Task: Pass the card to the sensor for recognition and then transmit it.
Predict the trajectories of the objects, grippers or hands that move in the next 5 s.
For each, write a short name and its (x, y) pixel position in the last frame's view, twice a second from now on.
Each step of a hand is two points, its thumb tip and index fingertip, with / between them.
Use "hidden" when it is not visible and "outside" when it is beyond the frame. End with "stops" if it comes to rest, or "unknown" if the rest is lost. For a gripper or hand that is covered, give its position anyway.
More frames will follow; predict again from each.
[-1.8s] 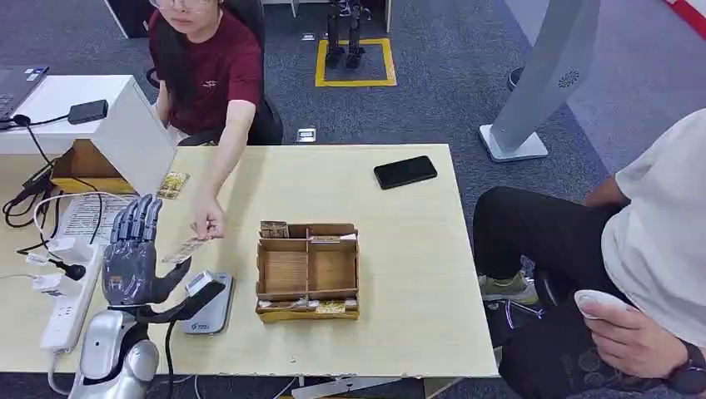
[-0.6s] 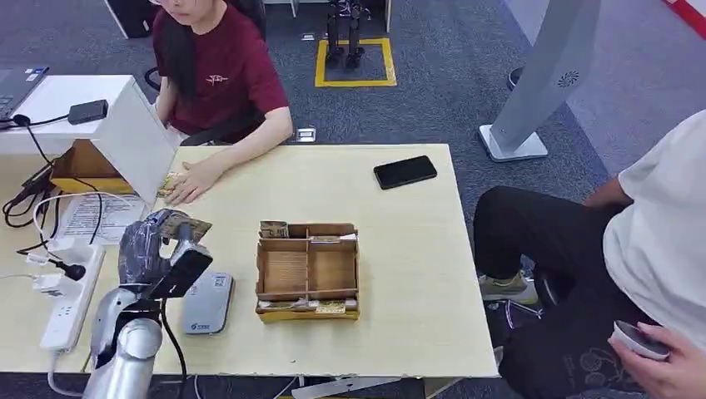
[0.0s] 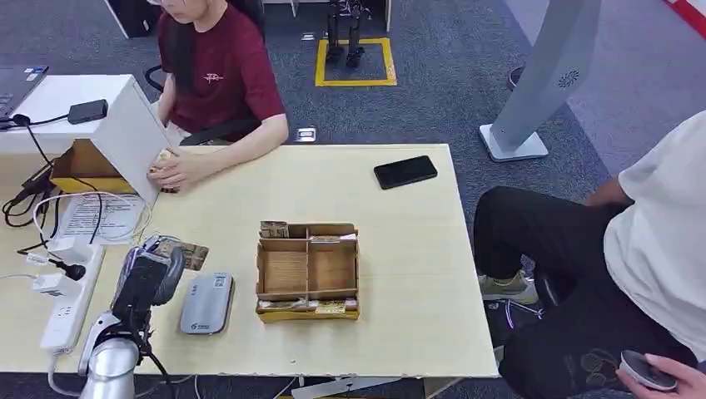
brown patterned card: (183, 254) (182, 278) (193, 281) (200, 278) (197, 284) (185, 287) (177, 288) (183, 283) (174, 245) (156, 192) (164, 178)
gold patterned card: (165, 172) (168, 172) (172, 180) (171, 181) (171, 181) (173, 180) (173, 180) (174, 182) (190, 193) (200, 199) (200, 199)
round white and gray device: (648, 371) (625, 359) (604, 352) (596, 359) (592, 372) (585, 386) (598, 375) (614, 348) (605, 304) (589, 279) (576, 276)
robot hand: (178, 250)/(162, 238) (179, 275)/(164, 264) (191, 279)/(176, 268) (198, 276)/(183, 265) (197, 282)/(182, 272) (186, 284)/(172, 277) (179, 286)/(167, 280) (182, 281)/(167, 275) (169, 242)/(154, 239) (157, 192)/(148, 184) (165, 182)/(159, 172)
human hand on the left: (169, 150)/(150, 166) (176, 152)/(155, 173) (184, 161)/(163, 179) (180, 162)/(161, 178) (180, 164)/(163, 183) (179, 167)/(163, 184) (177, 168)/(163, 185) (175, 170)/(162, 185) (190, 177)/(176, 196) (202, 182)/(193, 197) (167, 168)/(173, 177)
human hand on the right: (648, 357)/(617, 375) (624, 345)/(597, 362) (602, 339)/(579, 356) (593, 347)/(571, 364) (588, 358)/(571, 376) (580, 372)/(573, 391) (596, 364)/(578, 379) (618, 338)/(585, 348) (617, 301)/(580, 304) (607, 281)/(572, 279) (598, 278)/(560, 274)

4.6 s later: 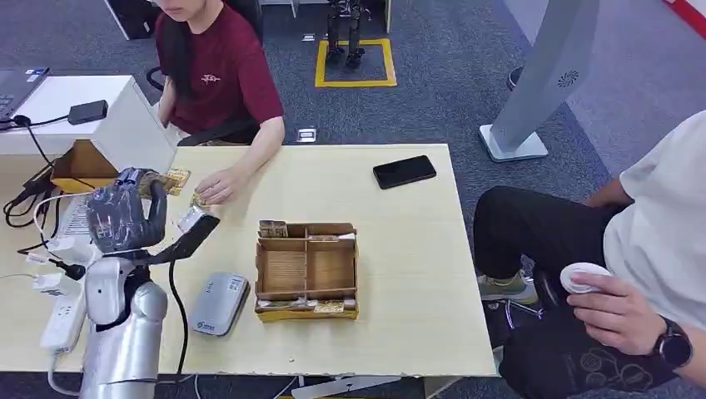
brown patterned card: (153, 182) (167, 177) (185, 183) (186, 200) (177, 202) (173, 201) stops
round white and gray device: (587, 278) (574, 276) (587, 285) (660, 257) (692, 240) (680, 243) (660, 251) (643, 260) (636, 263) (633, 267) (630, 272)
robot hand: (157, 183)/(149, 173) (168, 182)/(161, 172) (186, 190)/(180, 165) (202, 202)/(176, 147) (212, 227)/(191, 150) (253, 270)/(241, 190) (301, 316)/(298, 238) (295, 322)/(304, 253) (293, 324)/(305, 261) (292, 318)/(300, 254) (290, 312)/(296, 248)
human hand on the left: (202, 183)/(195, 195) (158, 164)/(168, 172) (176, 177)/(185, 185) (192, 190)/(186, 203) (189, 190)/(182, 206) (180, 189)/(174, 205) (170, 188)/(165, 204) (173, 189)/(168, 201) (173, 189)/(169, 201) (173, 189)/(169, 201) (173, 176)/(164, 190)
human hand on the right: (606, 280)/(570, 278) (596, 278)/(557, 273) (609, 285)/(564, 285) (679, 256)/(631, 253) (702, 238)/(666, 235) (690, 243)/(654, 239) (673, 251)/(633, 247) (656, 260)/(618, 256) (650, 263)/(613, 260) (647, 265)/(610, 264) (646, 273)/(607, 272)

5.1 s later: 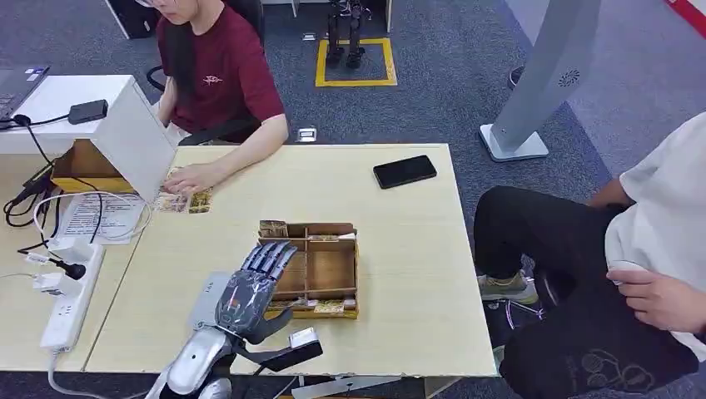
yellow patterned card: (282, 304) (282, 303) (280, 302) (281, 302) (281, 302) (285, 291) (285, 289) (284, 288) (266, 252) (245, 207) (233, 199)
yellow and white card: (175, 181) (175, 181) (175, 181) (175, 181) (175, 181) (175, 181) (178, 180) (201, 171) stops
round white and gray device: (630, 273) (630, 274) (631, 274) (634, 273) (637, 271) (638, 271) (638, 271) (661, 257) (627, 258) (580, 261) (591, 302)
robot hand: (290, 311)/(296, 247) (287, 308)/(293, 267) (283, 303)/(288, 293) (283, 303)/(289, 294) (284, 303)/(289, 294) (290, 294)/(290, 283) (291, 292)/(291, 282) (290, 290)/(291, 281) (272, 253)/(274, 242) (250, 206)/(252, 194) (238, 198)/(236, 177)
human hand on the left: (173, 173)/(163, 187) (179, 168)/(161, 182) (178, 171)/(166, 184) (179, 173)/(171, 187) (180, 175)/(176, 191) (180, 175)/(176, 191) (189, 176)/(181, 195) (202, 187)/(196, 207) (204, 183)/(199, 199) (203, 174)/(199, 185) (213, 179)/(209, 190)
human hand on the right: (645, 274)/(607, 274) (645, 276)/(608, 276) (647, 275)/(610, 274) (650, 273)/(612, 272) (653, 271)/(614, 269) (654, 271)/(617, 269) (654, 271)/(617, 269) (677, 259)/(637, 256) (646, 258)/(604, 258) (601, 260)/(557, 265) (599, 293)/(570, 307)

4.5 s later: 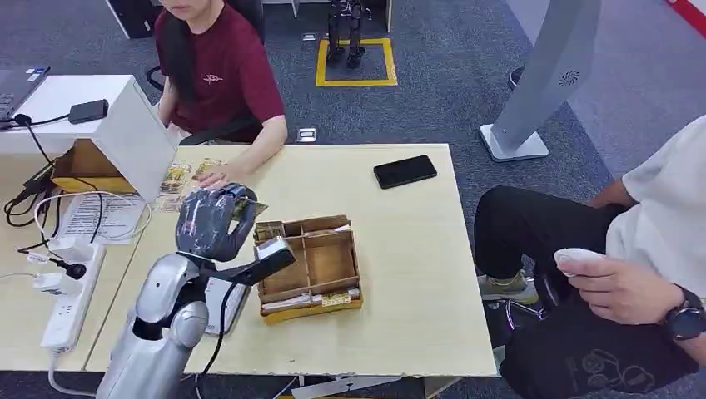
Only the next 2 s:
yellow patterned card: (245, 207) (233, 199) (221, 191) (214, 186) hidden
round white and gray device: (580, 261) (591, 302) (601, 343) (608, 368) hidden
robot hand: (250, 206)/(252, 194) (238, 198)/(236, 177) (226, 190)/(220, 159) (192, 188)/(172, 144) (140, 195)/(95, 134)
human hand on the left: (203, 174)/(199, 185) (213, 179)/(209, 190) (222, 183)/(219, 195) (214, 185)/(212, 197) (184, 182)/(185, 195)
human hand on the right: (601, 260)/(557, 265) (599, 293)/(570, 307) (597, 326)/(583, 350) (596, 346)/(590, 376) outside

